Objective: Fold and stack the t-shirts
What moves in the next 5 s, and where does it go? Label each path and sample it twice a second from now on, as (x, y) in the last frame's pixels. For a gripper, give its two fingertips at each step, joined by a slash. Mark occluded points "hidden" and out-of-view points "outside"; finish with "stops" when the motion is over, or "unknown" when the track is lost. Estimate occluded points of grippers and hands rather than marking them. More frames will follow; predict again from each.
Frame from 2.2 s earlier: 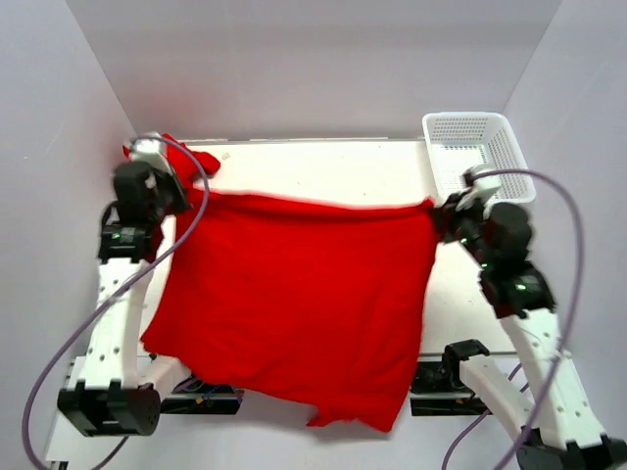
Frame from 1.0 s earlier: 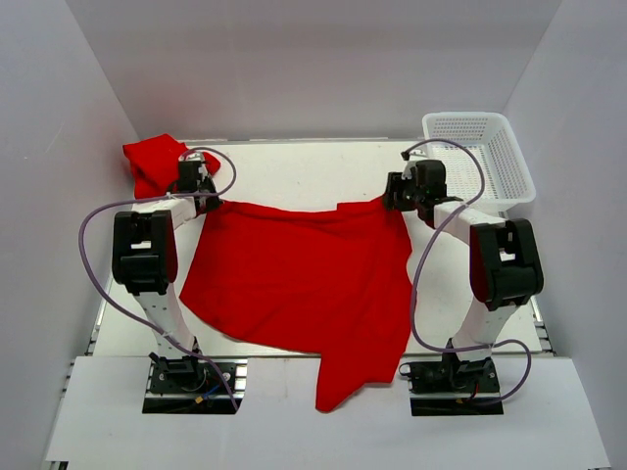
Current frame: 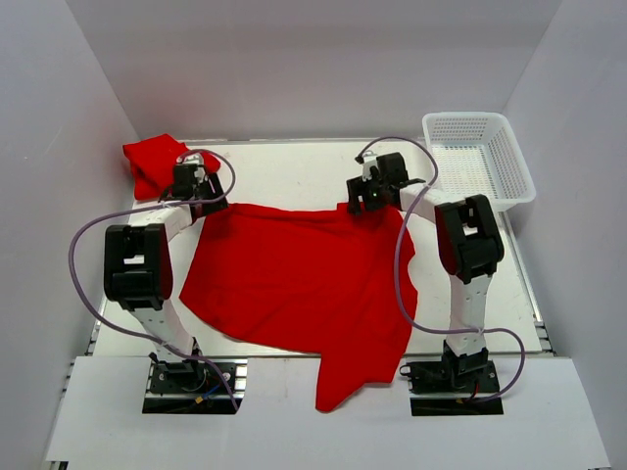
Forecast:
large red t-shirt: (308, 287) (308, 289) (308, 287) (308, 285) (314, 268) (315, 266) (315, 266) (315, 266) (315, 265) (316, 261) (316, 260)
robot's left gripper: (206, 209)/(226, 203) (207, 200)/(227, 194) (213, 201)/(234, 196) (217, 207)/(237, 203) (217, 207)/(237, 203) (219, 197)/(238, 193) stops
robot's right gripper: (348, 210)/(366, 204) (357, 219)/(359, 219) (352, 216)/(366, 211) (359, 205)/(359, 205) (356, 179)/(356, 179) (347, 179)/(370, 173) (342, 177)/(362, 171) (337, 185)/(351, 179) (346, 175)/(346, 175) (354, 141)/(356, 140) (353, 157)/(374, 152)

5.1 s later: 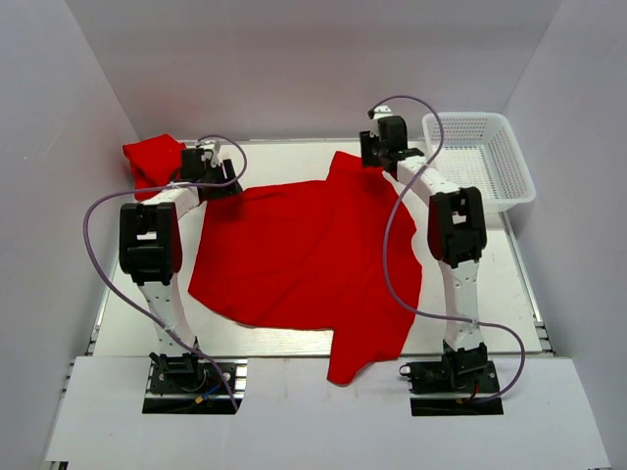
large red t-shirt: (316, 259) (316, 259) (316, 255) (315, 246) (314, 243) (313, 243) (313, 243) (314, 243) (317, 242) stops
robot's left gripper: (223, 192)/(241, 189) (231, 192)/(231, 192) (238, 215)/(238, 215) (242, 193)/(242, 193) (235, 194)/(252, 189) (220, 219)/(220, 219) (201, 254)/(220, 247) (212, 257)/(214, 256) (197, 249)/(197, 249) (183, 298)/(194, 287) (206, 234)/(208, 233)
robot's right gripper: (363, 158)/(376, 156) (370, 177)/(370, 177) (372, 166)/(372, 166) (387, 162)/(387, 162) (379, 144)/(402, 144) (371, 228)/(371, 227) (375, 268)/(375, 268) (378, 271)/(378, 271) (387, 267)/(387, 267) (394, 265)/(397, 265) (385, 252)/(385, 252)

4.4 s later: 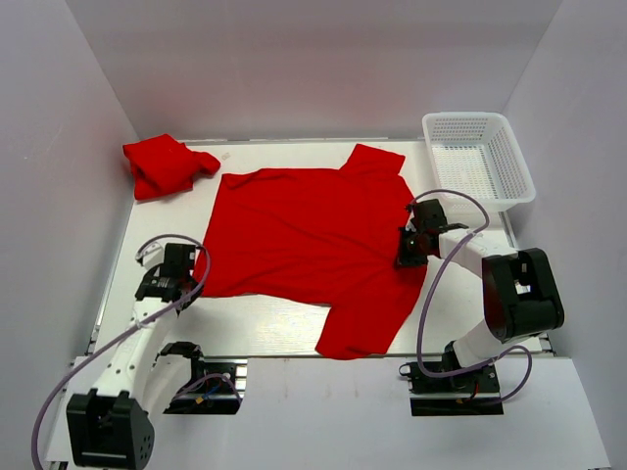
robot's left gripper: (187, 297)/(191, 293) (200, 239)/(206, 235) (216, 229)/(216, 229) (213, 232)/(213, 232) (215, 231)/(215, 231) (229, 194)/(231, 194) (231, 188)/(242, 185) (234, 182)/(235, 181) (230, 168)/(231, 168) (221, 163)/(238, 155) (219, 137)/(220, 137)
robot's right gripper: (395, 265)/(395, 265) (388, 246)/(388, 246) (378, 315)/(378, 315) (378, 318)/(378, 318) (400, 321)/(400, 321) (362, 225)/(362, 225) (356, 235)/(356, 235) (358, 237)/(358, 237) (359, 241)/(359, 241) (359, 242)/(359, 242) (377, 245)/(377, 245)

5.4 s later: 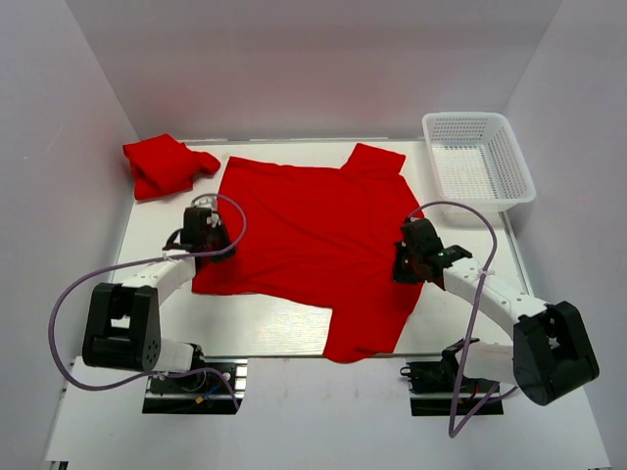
robot's left gripper: (236, 249)/(236, 249) (228, 268)/(228, 268) (223, 289)/(223, 289) (216, 262)/(232, 253) (211, 189)/(240, 185) (214, 178)/(241, 174) (216, 178)/(240, 173) (216, 177)/(240, 172) (211, 181)/(236, 177) (210, 180)/(234, 176) (208, 179)/(231, 174)
robot's right gripper: (392, 278)/(392, 278) (387, 287)/(387, 287) (403, 288)/(403, 288) (396, 260)/(407, 262) (387, 183)/(417, 184) (405, 174)/(433, 179) (395, 157)/(420, 161) (382, 156)/(405, 159) (377, 157)/(398, 160) (382, 160)/(403, 163) (389, 157)/(395, 159)

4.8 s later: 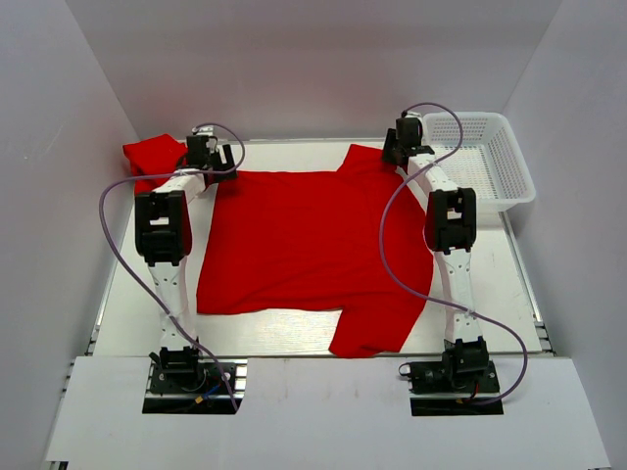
large red t-shirt: (323, 246) (323, 246) (323, 246) (323, 245) (323, 244) (323, 240) (322, 237) (322, 238) (322, 241) (322, 250) (322, 262)
robot's left gripper: (209, 177)/(233, 173) (207, 177)/(230, 173) (214, 174)/(232, 170) (227, 174)/(228, 174) (227, 177)/(227, 177) (225, 160)/(225, 160) (225, 159)/(225, 159) (218, 162)/(218, 162) (209, 176)/(209, 176) (210, 183)/(210, 183) (212, 198)/(212, 198)
robot's right gripper: (385, 157)/(398, 160) (392, 157)/(392, 157) (390, 154)/(390, 154) (390, 152)/(390, 152) (392, 135)/(392, 135) (391, 127)/(391, 127) (390, 110)/(390, 110) (395, 122)/(395, 122) (402, 127)/(402, 127) (409, 162)/(409, 162) (407, 208)/(407, 208)

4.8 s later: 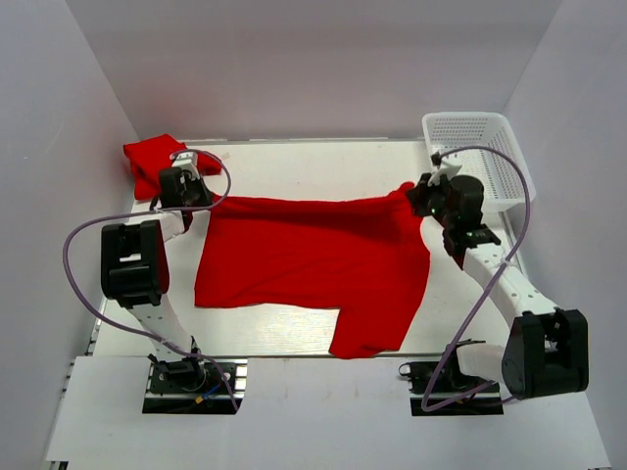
robot's left gripper: (211, 194)/(211, 194) (213, 207)/(213, 207) (205, 211)/(219, 209) (186, 173)/(208, 172) (228, 203)/(228, 203) (222, 229)/(222, 229) (212, 215)/(224, 213) (208, 193)/(223, 192) (208, 194)/(222, 194) (211, 197)/(225, 196) (220, 205)/(229, 205)
robot's right gripper: (408, 191)/(408, 191) (406, 229)/(406, 229) (393, 259)/(408, 259) (393, 209)/(416, 209) (388, 223)/(405, 224) (383, 218)/(401, 219) (378, 226)/(395, 225) (371, 234)/(386, 233) (372, 236)/(372, 236) (353, 255)/(356, 254) (360, 245)/(374, 242)

